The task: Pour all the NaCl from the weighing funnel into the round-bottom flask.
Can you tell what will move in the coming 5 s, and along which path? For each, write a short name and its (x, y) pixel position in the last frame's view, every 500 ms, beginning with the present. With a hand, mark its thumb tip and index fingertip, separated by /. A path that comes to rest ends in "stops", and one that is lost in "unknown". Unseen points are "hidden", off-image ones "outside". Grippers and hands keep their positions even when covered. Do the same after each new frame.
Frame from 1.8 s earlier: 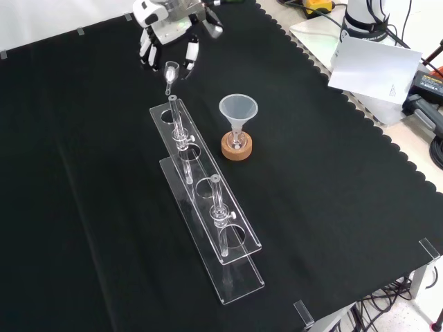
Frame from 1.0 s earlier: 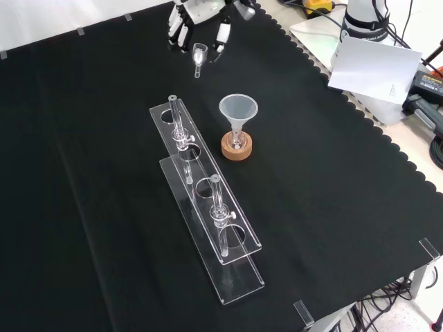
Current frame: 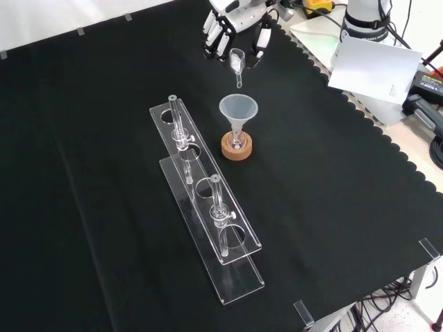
glass weighing funnel: (237, 65) (242, 71) (241, 75) (239, 73) (238, 72) (238, 71) (237, 72) (237, 72) (237, 73) (238, 75) (241, 70)
five-fingered robot hand: (251, 65)/(222, 60) (255, 71)/(228, 66) (253, 73)/(226, 71) (251, 72)/(224, 70) (251, 71)/(224, 69) (251, 69)/(224, 68) (250, 70)/(223, 69) (250, 70)/(222, 69) (250, 71)/(222, 71) (251, 73)/(223, 73) (255, 68)/(226, 67)

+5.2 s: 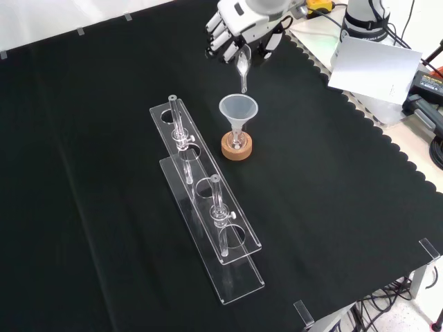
glass weighing funnel: (243, 66) (233, 62) (235, 69) (238, 75) (239, 77) (238, 78) (237, 78) (236, 78) (235, 79) stops
five-fingered robot hand: (257, 64)/(228, 62) (246, 59)/(218, 57) (248, 65)/(220, 65) (251, 71)/(222, 72) (251, 73)/(223, 75) (250, 74)/(223, 76) (250, 74)/(223, 77) (248, 73)/(221, 77) (248, 74)/(221, 79) (247, 77)/(220, 82) (248, 78)/(221, 83)

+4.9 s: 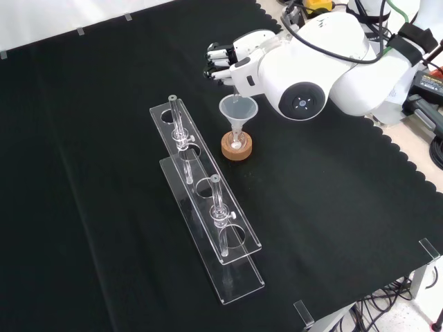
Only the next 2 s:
glass weighing funnel: (235, 82) (235, 81) (234, 78) (233, 73) (230, 66)
five-fingered robot hand: (248, 78)/(221, 84) (248, 77)/(221, 82) (246, 74)/(219, 80) (246, 69)/(217, 71) (245, 64)/(215, 63)

